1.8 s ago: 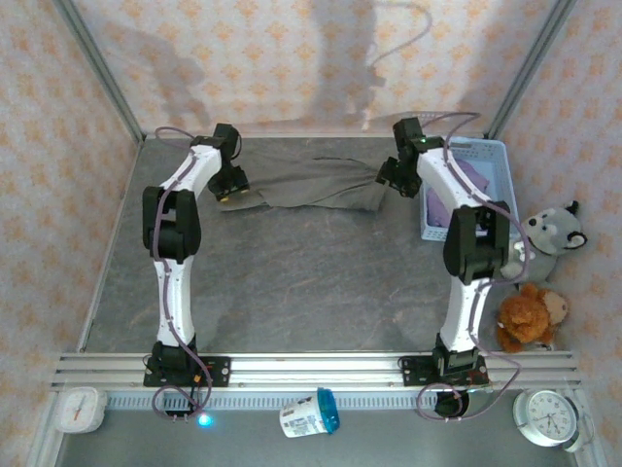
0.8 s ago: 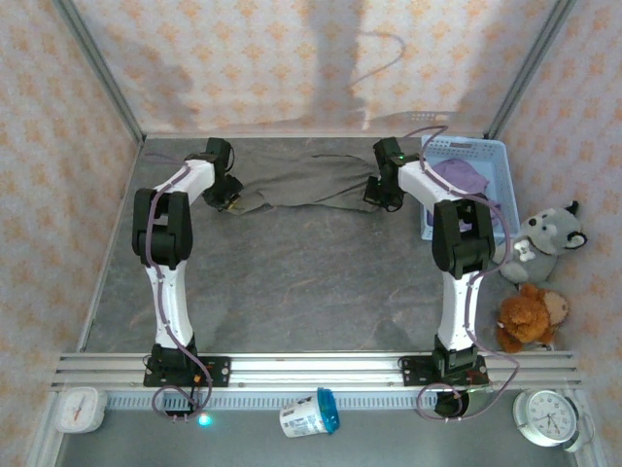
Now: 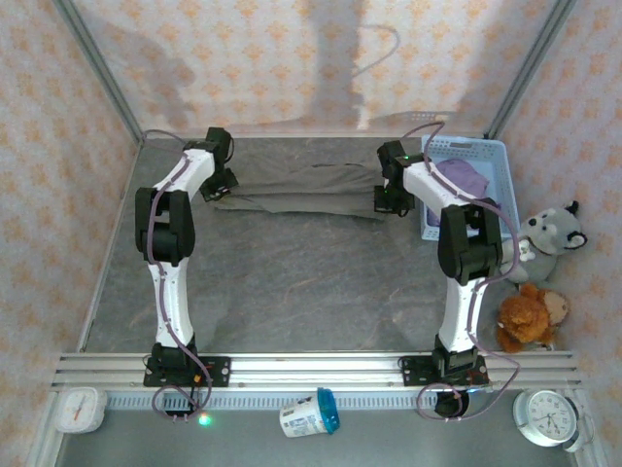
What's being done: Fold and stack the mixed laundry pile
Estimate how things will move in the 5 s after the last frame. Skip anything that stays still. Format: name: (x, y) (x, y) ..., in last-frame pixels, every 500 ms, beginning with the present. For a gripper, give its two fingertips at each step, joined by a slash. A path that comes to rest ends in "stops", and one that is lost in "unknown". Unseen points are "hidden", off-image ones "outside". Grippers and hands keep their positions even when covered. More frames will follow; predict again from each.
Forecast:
gray garment: (301, 190) (300, 191) (299, 197) (297, 203) (302, 228) (306, 252) (309, 261) (310, 261) (309, 261) (306, 260) (325, 248)
robot's left gripper: (219, 196)/(219, 196) (215, 192)/(215, 192) (210, 208)/(219, 205) (215, 186)/(227, 180) (246, 202)/(256, 198) (233, 251)/(245, 245) (230, 223)/(248, 213) (294, 247)/(298, 246) (298, 257)/(300, 257) (301, 255)/(303, 255) (340, 245)/(342, 244)
robot's right gripper: (390, 211)/(390, 211) (392, 208)/(392, 208) (390, 220)/(399, 220) (380, 192)/(395, 195) (354, 201)/(366, 205) (360, 241)/(376, 246) (367, 227)/(400, 239) (385, 258)/(415, 276) (371, 265)/(401, 273) (379, 261)/(383, 262) (382, 230)/(386, 230)

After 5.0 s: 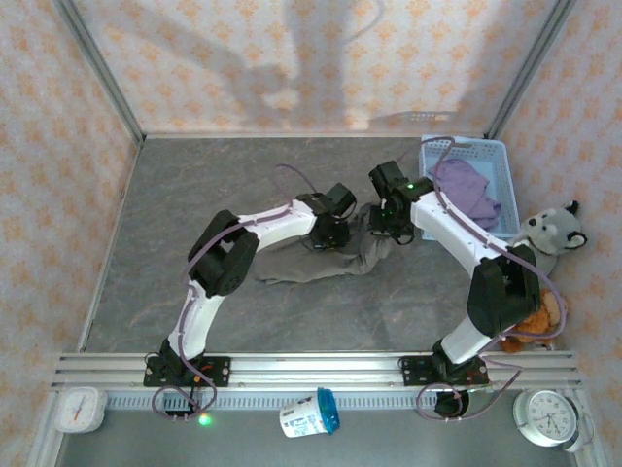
gray garment: (325, 248) (328, 249) (320, 251) (312, 252) (306, 246) (306, 246) (306, 246) (301, 247) (284, 256) (280, 258) (287, 252)
robot's left gripper: (336, 245)/(338, 244) (310, 233)/(324, 230) (255, 269)/(262, 267) (260, 267)/(266, 265) (260, 266)/(266, 264) (257, 239)/(277, 233) (284, 225)/(295, 222) (296, 219)/(296, 219) (250, 266)/(250, 266) (252, 261)/(252, 261) (286, 236)/(286, 236)
robot's right gripper: (382, 231)/(386, 231) (388, 232)/(393, 232) (388, 230)/(392, 230) (347, 229)/(352, 229) (293, 221)/(318, 225) (336, 221)/(359, 228) (345, 228)/(368, 234) (347, 228)/(370, 234) (342, 228)/(364, 233) (318, 236)/(337, 239) (327, 251)/(353, 256)

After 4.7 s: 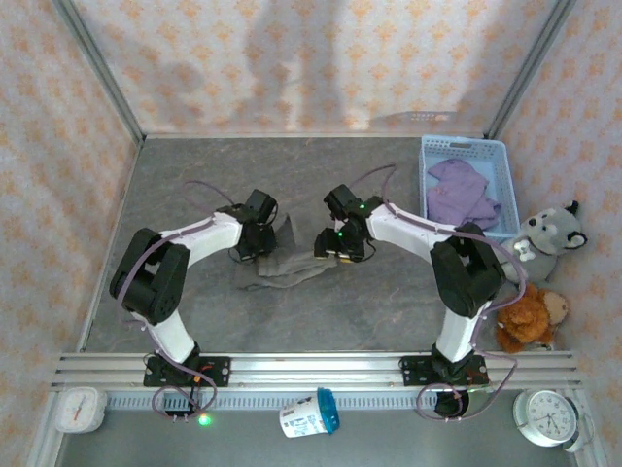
gray garment: (283, 255) (291, 251) (298, 247) (299, 247) (295, 250) (291, 252) (292, 249) (290, 236) (293, 228) stops
robot's left gripper: (264, 251)/(264, 251) (290, 224)/(290, 224) (289, 226)/(289, 226) (268, 251)/(268, 251) (256, 248)/(268, 244) (272, 213)/(276, 212) (261, 248)/(263, 247) (284, 196)/(298, 195) (292, 221)/(299, 220) (278, 238)/(282, 237) (257, 216)/(275, 214)
robot's right gripper: (321, 255)/(341, 258) (331, 253)/(357, 258) (339, 253)/(364, 261) (341, 252)/(365, 262) (341, 237)/(366, 244) (316, 217)/(321, 218) (316, 237)/(320, 239) (310, 257)/(316, 259) (324, 208)/(329, 211) (330, 220)/(335, 223) (331, 199)/(351, 212)

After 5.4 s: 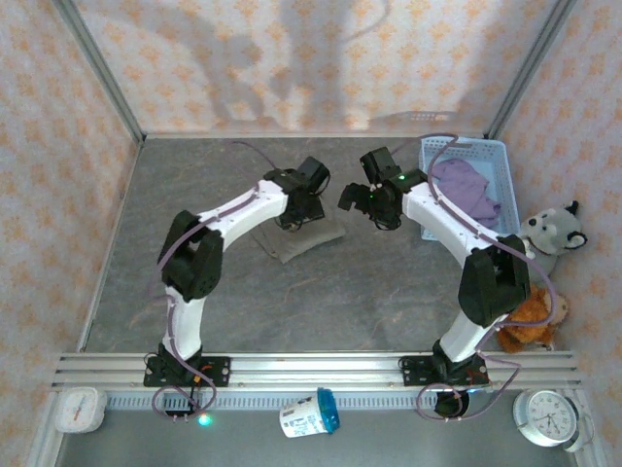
gray garment: (294, 223) (275, 219) (200, 205) (185, 201) (178, 199) stops
purple t-shirt: (462, 197) (462, 197) (462, 197) (457, 197) (459, 197) (419, 199) (349, 204) (320, 210) (320, 211) (319, 195) (314, 146)
robot's left gripper: (292, 220)/(312, 214) (258, 225)/(279, 222) (186, 220)/(208, 217) (156, 211)/(187, 206) (184, 181)/(219, 172) (224, 171)/(256, 156) (220, 184)/(251, 166) (227, 209)/(257, 193) (261, 223)/(278, 212) (273, 211)/(273, 211) (225, 114)/(225, 114)
robot's right gripper: (348, 206)/(379, 219) (366, 205)/(399, 217) (405, 177)/(435, 194) (438, 191)/(464, 210) (453, 207)/(453, 207) (470, 105)/(471, 106) (356, 110)/(357, 111) (366, 197)/(391, 212) (328, 220)/(349, 223) (353, 203)/(354, 203) (388, 124)/(389, 124)

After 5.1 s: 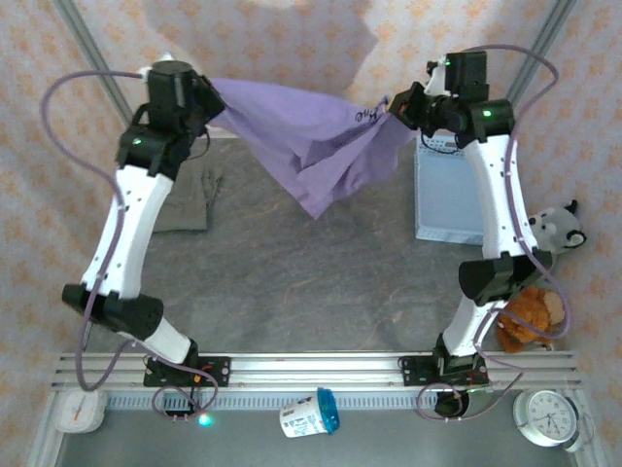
purple t-shirt: (313, 136) (304, 147) (297, 127) (301, 165) (304, 203) (307, 219) (309, 220) (312, 225) (313, 222) (316, 201) (324, 130)
robot's left gripper: (207, 93)/(207, 93) (184, 96)/(184, 96) (189, 89)/(189, 89) (223, 209)/(223, 209) (222, 224)/(245, 211) (224, 251)/(245, 237) (207, 261)/(226, 244) (227, 263)/(242, 245) (245, 269)/(251, 259) (247, 203)/(247, 203) (217, 62)/(217, 62)
robot's right gripper: (390, 110)/(390, 110) (388, 121)/(388, 121) (375, 88)/(375, 88) (370, 152)/(371, 153) (360, 187)/(376, 198) (334, 240)/(353, 246) (347, 241)/(348, 241) (359, 226)/(359, 226) (358, 222)/(358, 222) (370, 170)/(370, 170) (404, 85)/(404, 85)

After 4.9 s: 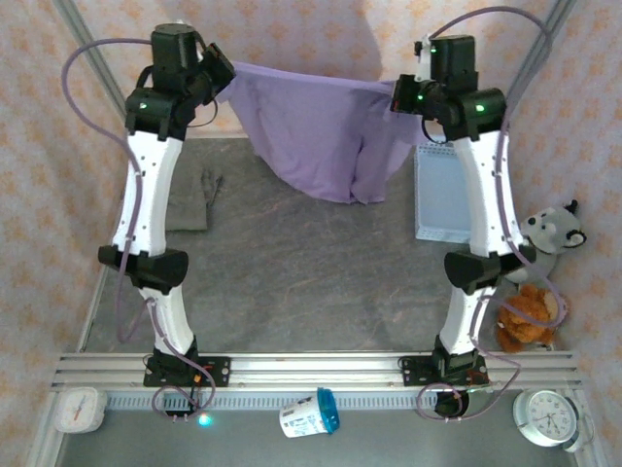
purple t-shirt: (323, 129) (328, 131) (315, 164) (316, 216) (328, 252) (328, 252) (328, 252) (324, 241) (319, 231) (315, 220) (317, 210)
robot's left gripper: (222, 64)/(222, 64) (196, 54)/(196, 54) (133, 39)/(133, 39) (189, 85)/(190, 85) (204, 158)/(236, 147) (225, 207)/(245, 195) (239, 239)/(254, 229) (228, 190)/(244, 179) (228, 195)/(256, 180) (237, 225)/(264, 212) (239, 206)/(267, 194)
robot's right gripper: (400, 91)/(400, 91) (424, 73)/(424, 73) (457, 72)/(458, 72) (378, 85)/(378, 85) (369, 137)/(399, 146) (378, 184)/(401, 190) (361, 220)/(376, 223) (348, 179)/(365, 186) (358, 183)/(379, 191) (368, 201)/(390, 208) (377, 177)/(403, 187)

